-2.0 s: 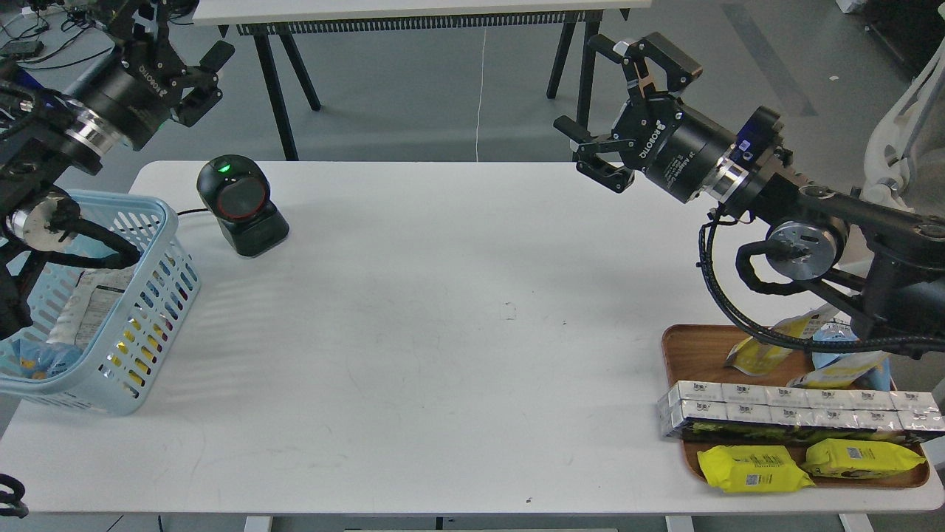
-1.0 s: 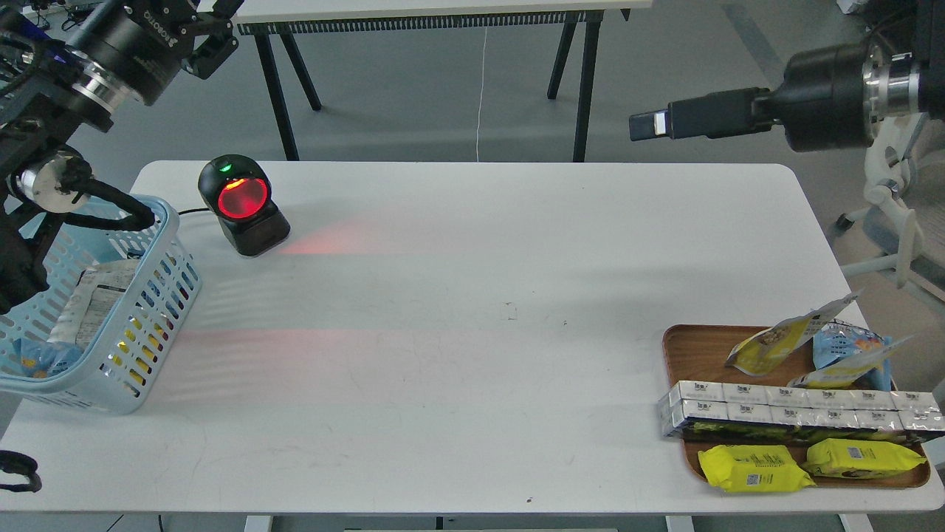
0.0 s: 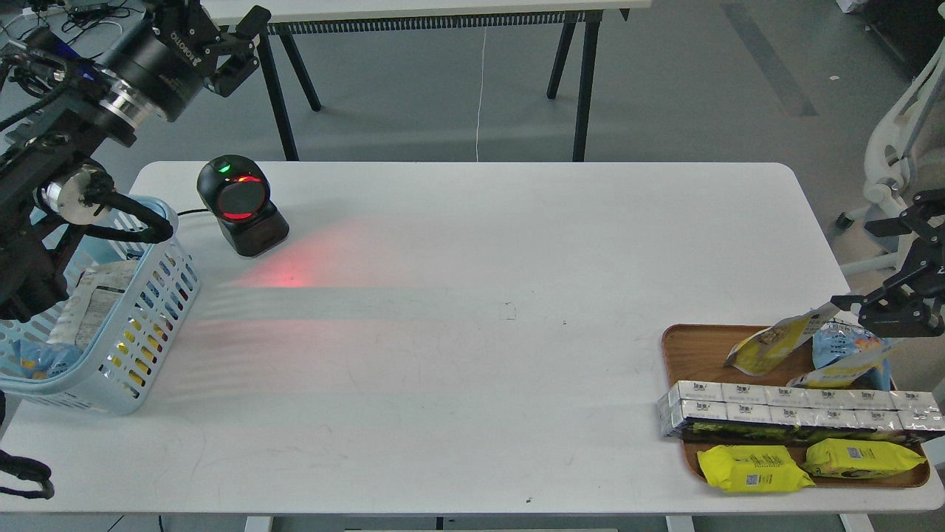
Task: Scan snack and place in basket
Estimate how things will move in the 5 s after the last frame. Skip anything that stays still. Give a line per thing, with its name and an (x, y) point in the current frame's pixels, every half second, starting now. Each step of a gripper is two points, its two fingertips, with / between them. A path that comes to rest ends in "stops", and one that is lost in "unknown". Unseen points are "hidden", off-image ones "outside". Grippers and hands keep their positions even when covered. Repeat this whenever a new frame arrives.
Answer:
yellow and white snack pouch: (780, 340) (780, 340) (778, 341) (720, 315) (643, 277) (565, 238) (460, 309) (414, 351) stops
robot's left gripper: outside/(263, 21) outside/(263, 34) outside/(260, 36) outside/(266, 46) outside/(270, 46) outside/(258, 39) outside/(253, 46) outside/(257, 48) outside outside outside
robot's right gripper: (828, 290)/(858, 222) (825, 302)/(850, 237) (777, 323)/(793, 272) (765, 299)/(765, 299) (744, 278)/(744, 278) (566, 209)/(566, 209) (415, 287)/(415, 285) (369, 342)/(370, 269) (379, 58)/(427, 55) outside outside/(783, 28)

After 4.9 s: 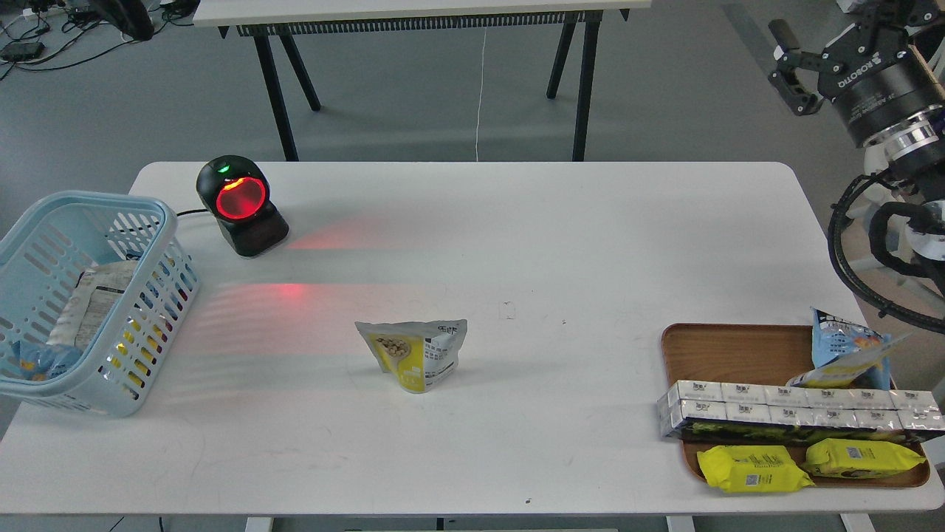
yellow and white snack pouch: (415, 352) (415, 352) (415, 352) (416, 352) (415, 339) (376, 268) (311, 188) (154, 114) (48, 185) (84, 236) (98, 248)
robot's left gripper: outside (458, 278)/(427, 220) (414, 370)/(392, 312) (385, 360)/(384, 358) (414, 344)/(414, 344) (366, 242)/(366, 242) (295, 183)/(295, 183) (139, 69)/(139, 69) (16, 188)/(16, 188) (71, 239)/(71, 239) (121, 263)/(92, 232)
robot's right gripper: outside/(774, 15) (913, 55)/(830, 101) (916, 55)/(833, 101) (914, 60)/(831, 106) (922, 64)/(839, 111) (933, 56)/(847, 103) (934, 51)/(848, 99) (934, 34)/(847, 84) (932, 21)/(843, 72) (924, 23)/(836, 74) (915, 23)/(827, 73)

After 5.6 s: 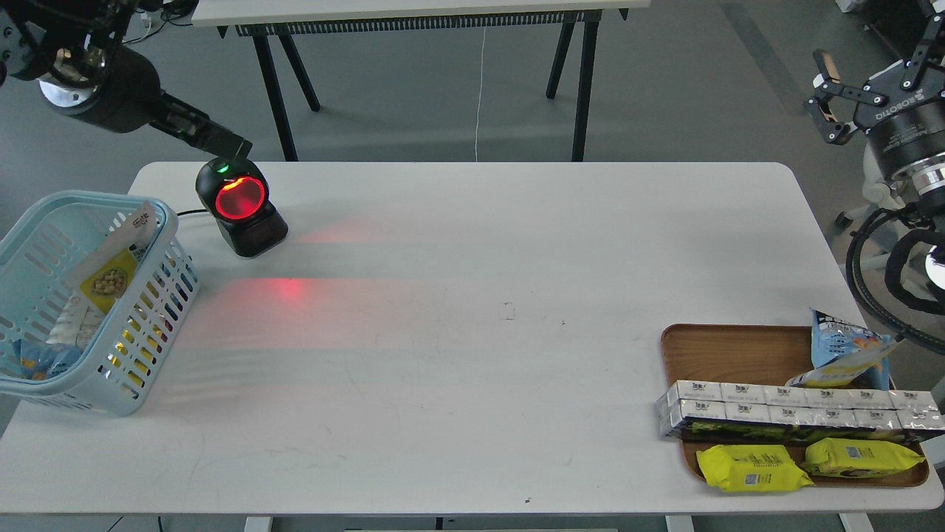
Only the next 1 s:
robot's left gripper: (253, 148)/(199, 121) outside outside/(322, 33)
robot's right gripper: outside/(818, 45) outside/(814, 5) outside/(735, 13)

